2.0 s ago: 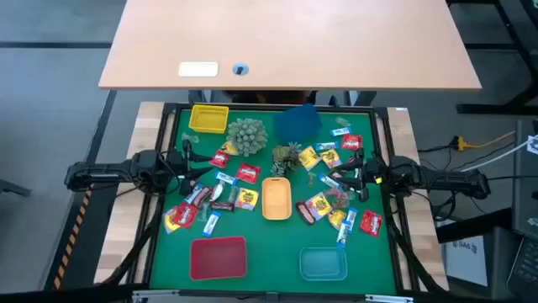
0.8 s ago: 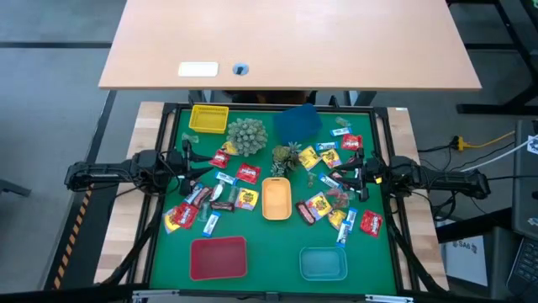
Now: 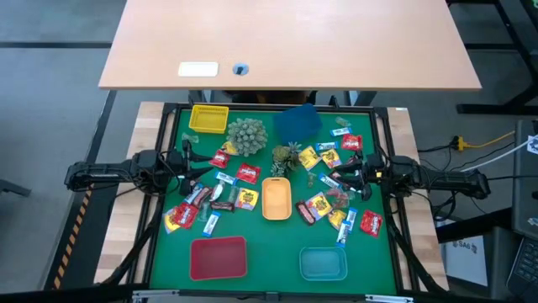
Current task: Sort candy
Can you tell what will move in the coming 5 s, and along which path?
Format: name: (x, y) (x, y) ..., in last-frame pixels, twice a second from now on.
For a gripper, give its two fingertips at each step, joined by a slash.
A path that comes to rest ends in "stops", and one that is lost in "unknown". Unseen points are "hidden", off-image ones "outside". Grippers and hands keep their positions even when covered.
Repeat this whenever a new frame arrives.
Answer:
yellow Sour Patch candy packet: (330, 157) (330, 157) (330, 157) (330, 157) (330, 157) (328, 158) (320, 154) (310, 142) (300, 130) stops
robot's right gripper: (337, 178)/(335, 170) (345, 160)/(345, 151) (328, 162)/(332, 154) (327, 167)/(331, 160) (329, 168)/(333, 160) (330, 166)/(331, 165) (320, 158)/(320, 158) (308, 129)/(308, 129) (304, 123)/(306, 118) (305, 134)/(310, 125) (324, 158)/(326, 147)

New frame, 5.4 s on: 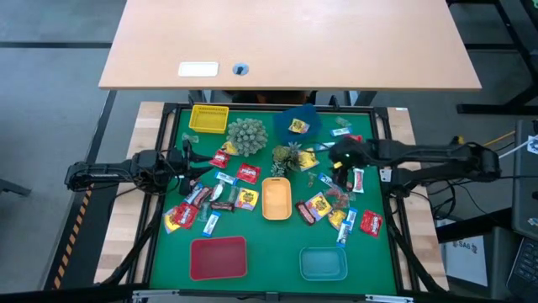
yellow Sour Patch candy packet: (307, 159) (307, 159) (307, 159) (307, 158) (307, 153) (306, 136) (306, 118) (306, 117) (305, 123) stops
robot's left gripper: (213, 160)/(213, 167) (213, 160)/(213, 167) (213, 160)/(213, 167) (213, 160)/(213, 167) (213, 160)/(213, 167) (213, 160)/(213, 167) (210, 157)/(209, 165) (214, 170)/(213, 178) (219, 182)/(218, 189) (228, 190)/(226, 198) (231, 194)/(229, 203)
robot's right gripper: (327, 169)/(330, 159) (318, 165)/(322, 157) (313, 165)/(319, 157) (312, 162)/(312, 162) (316, 158)/(316, 158) (318, 129)/(318, 129) (317, 116)/(317, 116) (313, 116)/(314, 115) (312, 119)/(317, 112) (313, 121)/(317, 115) (310, 147)/(310, 142)

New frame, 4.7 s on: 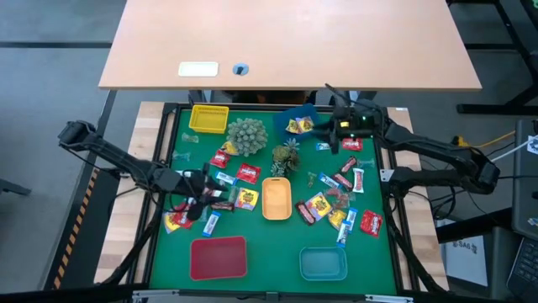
brown Snickers bar: (222, 205) (222, 205) (222, 205) (222, 205) (228, 214) (234, 222) (236, 233) (233, 248) (228, 259) stops
robot's left gripper: (229, 192)/(228, 200) (231, 195)/(230, 205) (229, 198)/(229, 208) (227, 201)/(226, 211) (231, 205)/(231, 209) (240, 212)/(240, 215) (232, 246)/(231, 249) (224, 252)/(223, 256) (229, 242)/(228, 249) (240, 221)/(240, 228) (244, 211)/(245, 219)
robot's right gripper: (311, 136)/(312, 130) (309, 154)/(308, 148) (309, 177)/(306, 171) (310, 194)/(307, 186) (310, 201)/(310, 192) (313, 207)/(312, 198) (313, 207)/(312, 198) (313, 208)/(312, 199) (325, 184)/(327, 174) (341, 178)/(347, 170) (343, 183)/(349, 177)

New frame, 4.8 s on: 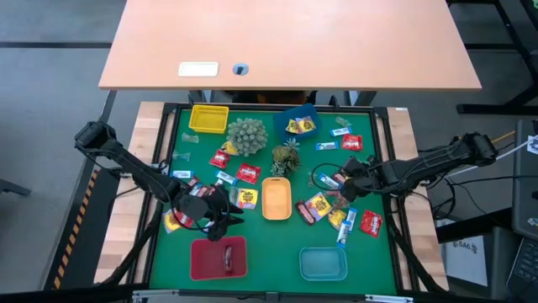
brown Snickers bar: (340, 180) (341, 180) (341, 181) (337, 182) (317, 188) (293, 200) (274, 210) (264, 211) (260, 210) (257, 216) (245, 240)
robot's left gripper: (244, 213)/(244, 220) (244, 211)/(245, 219) (245, 211)/(245, 218) (247, 205)/(248, 212) (254, 200)/(253, 209) (260, 186)/(259, 195) (260, 193)/(259, 202) (258, 206)/(254, 215) (257, 207)/(255, 212) (256, 210)/(255, 213) (236, 237)/(235, 240)
robot's right gripper: (346, 180)/(352, 174) (343, 184)/(349, 178) (344, 187)/(347, 183) (338, 188)/(340, 185) (313, 196)/(313, 193) (292, 207)/(292, 204) (271, 216)/(270, 212) (262, 218)/(261, 214) (261, 214)/(261, 211) (262, 218)/(260, 209) (279, 212)/(277, 202)

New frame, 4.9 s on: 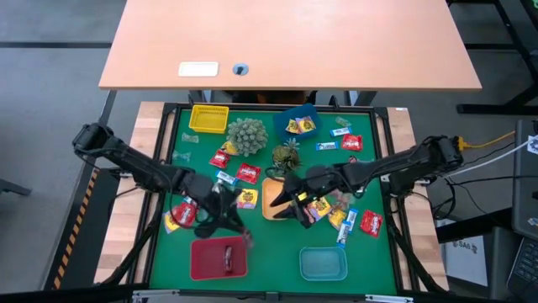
brown Snickers bar: (247, 238) (234, 247) (222, 252) (215, 250) stops
white-wrapped candy bar: (359, 180) (359, 180) (359, 180) (359, 180) (359, 181) (358, 182) (352, 184) (329, 189) (303, 195) (292, 204) (284, 211)
robot's left gripper: (243, 231)/(241, 234) (223, 250)/(222, 253) (224, 241)/(223, 248) (229, 234)/(229, 242) (230, 232)/(230, 240) (232, 230)/(231, 238) (239, 223)/(238, 232) (249, 208)/(248, 219) (259, 192)/(258, 203) (272, 192)/(271, 204) (276, 200)/(273, 211)
robot's right gripper: (275, 216)/(272, 205) (303, 192)/(305, 182) (336, 162)/(344, 155) (353, 171)/(362, 166) (354, 178)/(363, 175) (354, 183)/(362, 181) (349, 186)/(353, 184) (319, 190)/(321, 187) (297, 199)/(297, 195) (289, 208)/(288, 205) (279, 213)/(278, 210)

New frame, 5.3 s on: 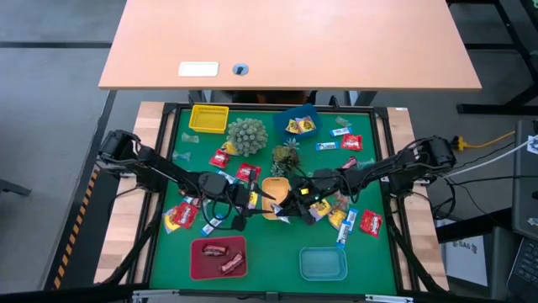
white-wrapped candy bar: (281, 214) (282, 215) (282, 215) (282, 215) (282, 216) (281, 217) (267, 226) (245, 240) (224, 255) (225, 247) (225, 247)
robot's left gripper: (275, 201)/(273, 212) (275, 204)/(272, 215) (277, 207)/(273, 217) (280, 212)/(277, 220) (279, 214)/(278, 217) (279, 214)/(278, 217) (273, 220)/(272, 223) (238, 239)/(237, 242) (226, 247)/(225, 251) (228, 242)/(227, 250) (232, 237)/(231, 246)
robot's right gripper: (277, 215)/(276, 211) (279, 218)/(277, 214) (278, 217)/(277, 213) (279, 218)/(277, 213) (279, 218)/(277, 214) (281, 222)/(277, 214) (286, 224)/(280, 215) (295, 211)/(289, 202) (302, 198)/(300, 189) (320, 170)/(325, 159) (342, 161)/(344, 150)

